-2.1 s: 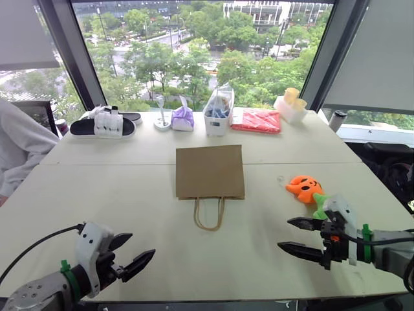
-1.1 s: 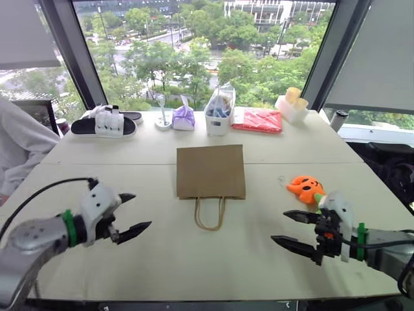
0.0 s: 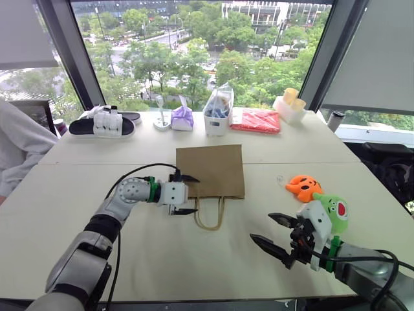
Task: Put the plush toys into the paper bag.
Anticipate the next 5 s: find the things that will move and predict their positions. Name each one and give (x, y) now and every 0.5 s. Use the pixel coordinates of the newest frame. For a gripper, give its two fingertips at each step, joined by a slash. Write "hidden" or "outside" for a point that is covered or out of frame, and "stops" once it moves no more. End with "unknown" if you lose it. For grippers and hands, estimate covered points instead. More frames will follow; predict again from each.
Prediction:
brown paper bag: (210, 173) (210, 173) (210, 171) (213, 165) (212, 166) (206, 168) (196, 170) (195, 168) (199, 166) (202, 169) (203, 172)
green plush toy: (332, 213) (332, 213) (331, 213) (324, 209) (320, 207) (318, 207) (318, 207) (321, 208) (326, 210) (327, 211) (331, 207)
orange plush toy: (305, 189) (303, 188) (303, 188) (298, 185) (294, 184) (292, 183) (292, 183) (295, 184) stops
left gripper: (201, 181)/(198, 210) (213, 189)/(208, 214) (215, 189)/(213, 192) (225, 170)/(225, 173) (225, 161)/(225, 163) (225, 149)/(225, 151) (223, 143)/(223, 145) (217, 147)/(217, 150) (217, 152)/(217, 154) (222, 152)/(222, 155) (225, 152)/(225, 155)
right gripper: (268, 214)/(250, 235) (270, 210)/(250, 229) (259, 212)/(239, 229) (228, 195)/(224, 197) (221, 184)/(216, 188) (212, 177)/(206, 183) (204, 174)/(198, 181) (231, 175)/(221, 182) (282, 179)/(267, 186) (310, 188)/(295, 196) (332, 196)/(322, 203)

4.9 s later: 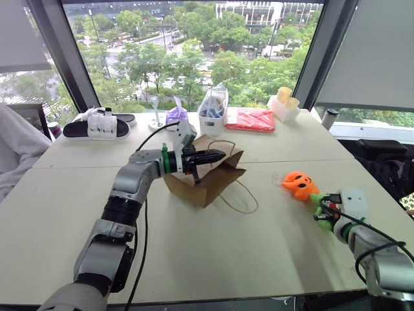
brown paper bag: (204, 172) (199, 176) (194, 181) (193, 185) (195, 188) (195, 186) (198, 188) (199, 190) stops
green plush toy: (328, 211) (295, 199) (251, 189) (223, 184) (219, 191) hidden (207, 189) (207, 190) (208, 190) hidden hidden
orange plush toy: (300, 185) (298, 185) (298, 185) (297, 185) (296, 185) (296, 185) (296, 185) (292, 183) (296, 182) (260, 188) (228, 194)
left gripper: (226, 153)/(226, 155) (227, 153)/(227, 155) (230, 153)/(230, 156) (233, 157)/(233, 160) (237, 164)/(237, 167) (238, 165)/(238, 168) (235, 167)/(235, 170) (237, 168)/(237, 171) (235, 170)/(235, 173) (237, 169)/(237, 172) (239, 168)/(239, 170)
right gripper: (331, 196)/(318, 204) (295, 190)/(286, 197) (248, 182)/(241, 189) (221, 178)/(215, 184) (219, 182)/(214, 190) (209, 181)/(205, 191) (245, 172)/(227, 192) (298, 183)/(279, 192) (299, 178)/(287, 185) (264, 183)/(255, 191) (232, 188)/(226, 196)

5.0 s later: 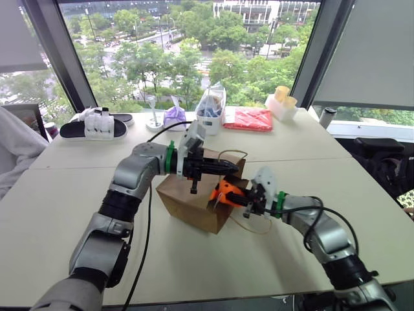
brown paper bag: (201, 191) (195, 194) (195, 193) (196, 194) (194, 196) stops
orange plush toy: (228, 194) (222, 198) (223, 196) (224, 198) (217, 208) (217, 216) (224, 217) (229, 217) (227, 212) (223, 200) (206, 206)
left gripper: (239, 168)/(239, 170) (239, 170)/(239, 172) (237, 170)/(237, 172) (237, 172)/(237, 175) (238, 174)/(238, 177) (239, 175)/(239, 178) (238, 176)/(238, 179) stops
right gripper: (232, 188)/(226, 196) (223, 183)/(210, 202) (236, 179)/(223, 199) (248, 198)/(243, 203) (223, 195)/(220, 198) (225, 202)/(219, 209) (245, 205)/(233, 220) (252, 208)/(238, 227) (236, 207)/(226, 218) (228, 195)/(223, 202) (213, 200)/(203, 217)

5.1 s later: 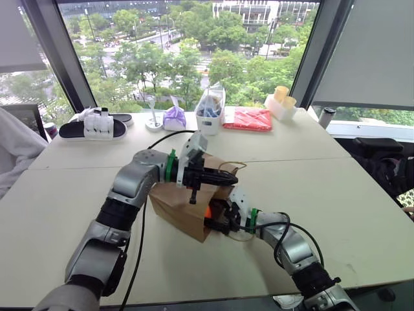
brown paper bag: (192, 196) (194, 198) (195, 198) (196, 199) (197, 197) (204, 192) (207, 191) stops
orange plush toy: (203, 207) (205, 210) (206, 212) (208, 211) (211, 205) (215, 194) (212, 186) (210, 178) stops
left gripper: (238, 179)/(238, 181) (239, 179)/(239, 182) (241, 179)/(241, 182) (244, 179)/(244, 181) (243, 179)/(243, 181) (239, 167)/(239, 170) (228, 157)/(228, 161) (217, 148)/(217, 152) (198, 143)/(206, 166) (176, 151)/(186, 172) (179, 180)/(194, 203)
right gripper: (210, 201)/(199, 220) (238, 206)/(223, 224) (268, 211)/(252, 225) (253, 224)/(245, 233) (252, 211)/(250, 214) (256, 191)/(254, 193) (252, 180)/(249, 183) (247, 168)/(245, 173) (263, 150)/(243, 179) (282, 161)/(265, 176) (238, 197)/(237, 199)

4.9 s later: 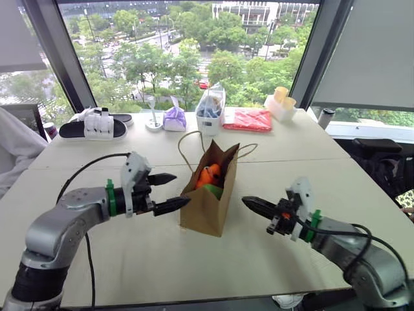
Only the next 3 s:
brown paper bag: (209, 190) (212, 190) (213, 191) (215, 191) (221, 189) (231, 194) (241, 200)
orange plush toy: (208, 178) (210, 178) (214, 176) hidden (226, 176) hidden hidden
left gripper: (177, 177)/(191, 199) (187, 194)/(203, 220) (202, 193)/(219, 218) (204, 193)/(213, 207) (210, 196)/(210, 198) (207, 190)/(208, 201) (204, 183)/(206, 205)
right gripper: (243, 197)/(242, 200) (219, 196)/(217, 198) (204, 201)/(203, 204) (204, 200)/(202, 202) (230, 201)/(228, 203) (254, 210)/(253, 212) (278, 218)/(277, 221)

